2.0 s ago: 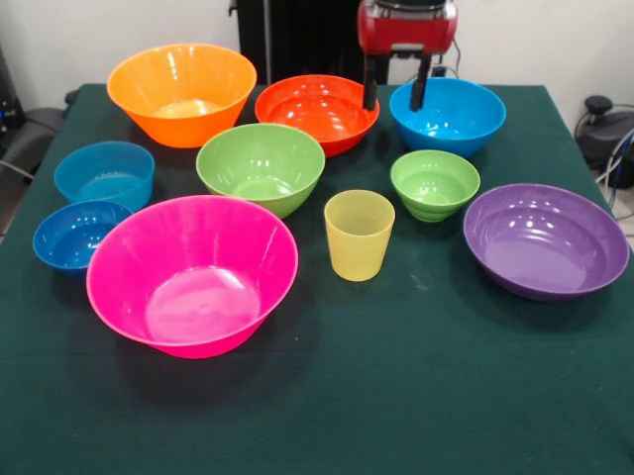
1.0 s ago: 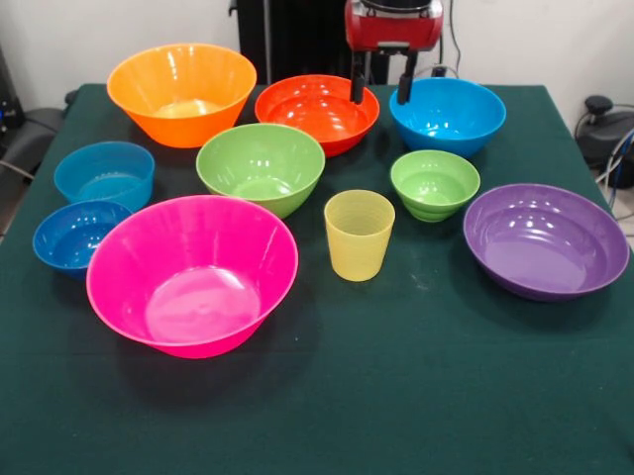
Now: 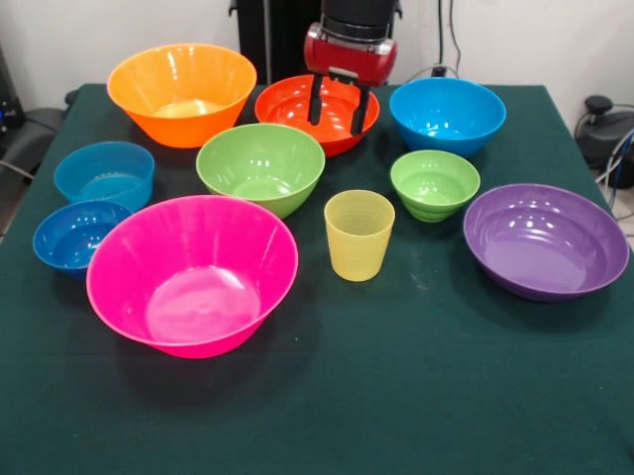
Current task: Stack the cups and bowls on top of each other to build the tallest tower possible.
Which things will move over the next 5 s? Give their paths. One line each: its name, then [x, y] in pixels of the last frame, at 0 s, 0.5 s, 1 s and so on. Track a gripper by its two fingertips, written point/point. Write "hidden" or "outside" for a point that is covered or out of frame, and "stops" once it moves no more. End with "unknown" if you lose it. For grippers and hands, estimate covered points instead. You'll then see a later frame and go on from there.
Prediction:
gripper: [353, 132]/[321, 123] [350, 127]/[319, 117] [356, 124]/[328, 112] [359, 121]/[335, 107] [345, 134]/[325, 119] [343, 142]/[322, 128] [344, 142]/[323, 127] [355, 133]/[333, 119] [358, 115]/[336, 99] [354, 106]/[332, 90] [357, 115]/[335, 100]

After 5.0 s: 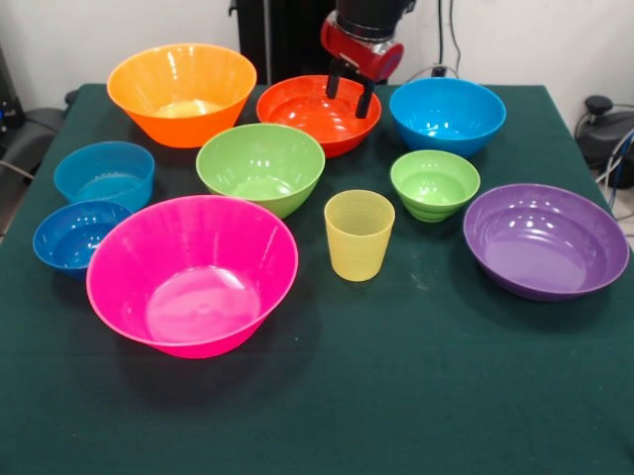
red bowl: [319, 115] [325, 112] [331, 104] [332, 103] [323, 108] [316, 113] stops
gripper: [356, 114]/[335, 99] [361, 131]/[339, 117] [366, 141]/[343, 128] [372, 142]/[349, 129] [374, 132]/[351, 119] [383, 122]/[358, 109] [384, 127]/[360, 113] [385, 132]/[362, 118] [386, 134]/[363, 121] [376, 139]/[353, 125] [368, 142]/[345, 128]

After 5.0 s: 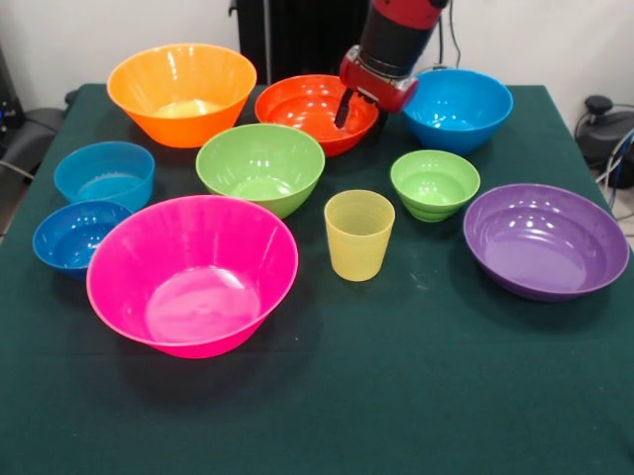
red bowl: [317, 114] [301, 112] [300, 109] [323, 68] [333, 54] [331, 69] [316, 88] [289, 107] [259, 125] [246, 131] [255, 152]
gripper: [368, 142]/[344, 128] [349, 139]/[347, 138] [347, 134]/[345, 133] [370, 91]/[370, 91] [385, 72]/[385, 72] [384, 88]/[384, 88] [372, 110]/[372, 110] [348, 131]/[348, 131] [314, 152]/[314, 152] [298, 159]/[298, 159] [309, 168]/[297, 160]

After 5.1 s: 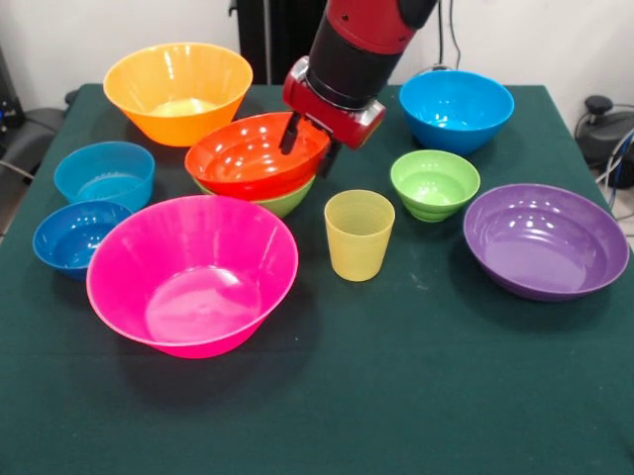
gripper: [313, 170]/[295, 158] [332, 168]/[303, 150] [336, 159]/[305, 140] [352, 175]/[322, 158] [357, 192]/[327, 176] [355, 189]/[324, 174] [354, 188]/[324, 172] [353, 180]/[322, 164] [348, 165]/[319, 149] [351, 165]/[322, 149] [373, 171]/[342, 155]

